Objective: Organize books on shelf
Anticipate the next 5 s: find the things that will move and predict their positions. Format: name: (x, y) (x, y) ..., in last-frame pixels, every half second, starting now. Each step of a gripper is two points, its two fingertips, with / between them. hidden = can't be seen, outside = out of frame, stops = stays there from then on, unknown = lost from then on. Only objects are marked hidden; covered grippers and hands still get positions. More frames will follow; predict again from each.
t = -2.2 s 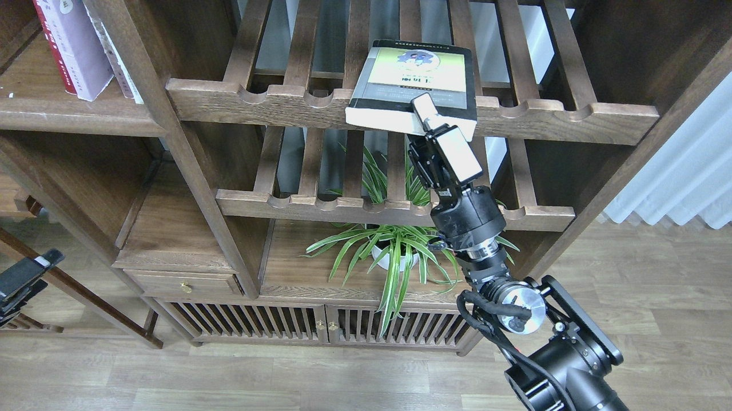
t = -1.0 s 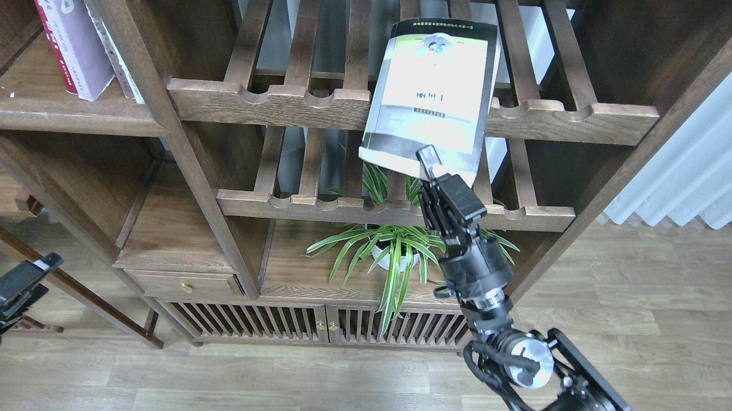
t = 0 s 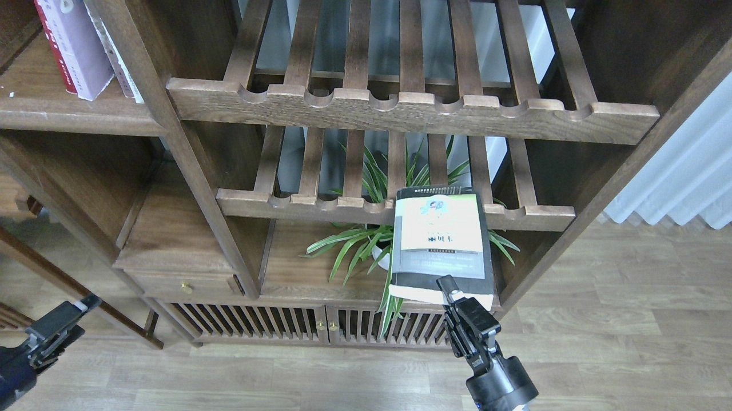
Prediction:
grey book with yellow-green cover: (441, 248) (429, 278) (392, 301) (341, 323) (318, 334) (314, 339) (309, 345) (295, 344) (227, 325) (136, 275) (56, 194)
robot's left gripper: (76, 294)/(116, 329) (98, 306)/(136, 341) (162, 329)/(198, 361) (209, 316)/(245, 346) (262, 310)/(296, 337) (293, 311)/(310, 324) (299, 319)/(302, 322) (275, 326)/(279, 329) (215, 302)/(219, 305) (122, 252)/(128, 256) outside
robot's right gripper: (440, 280)/(438, 281) (430, 315)/(427, 316) (382, 335)/(379, 336) (337, 352)/(335, 354) (319, 372)/(317, 375) (318, 375)/(315, 378) (320, 374)/(317, 377) (343, 356)/(312, 393) (349, 357)/(311, 404) (350, 363)/(313, 410) (351, 366)/outside

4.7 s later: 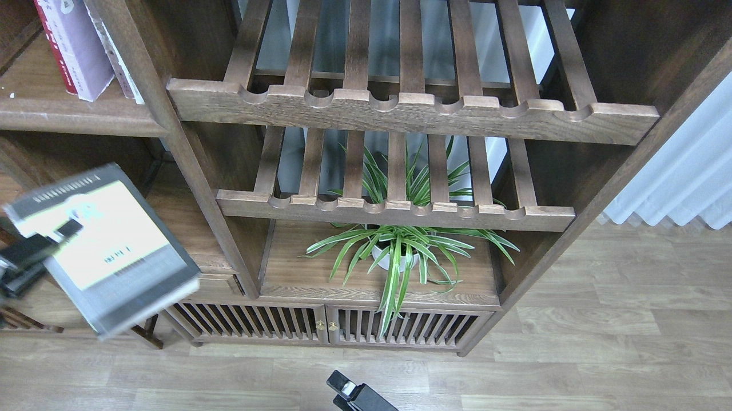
grey book with yellow-green cover: (103, 250) (36, 170) (0, 123) hidden hidden hidden hidden (40, 37) stops
robot's left gripper: (71, 209)/(77, 214) outside outside outside outside outside outside outside outside outside/(4, 50) (42, 157)/(85, 187)
robot's right gripper: (351, 365)/outside (352, 366)/outside (351, 368)/outside (351, 369)/outside (350, 370)/outside (351, 369)/outside (352, 369)/outside (352, 369)/outside (352, 369)/outside (360, 359)/(323, 404) (370, 341)/(333, 383)

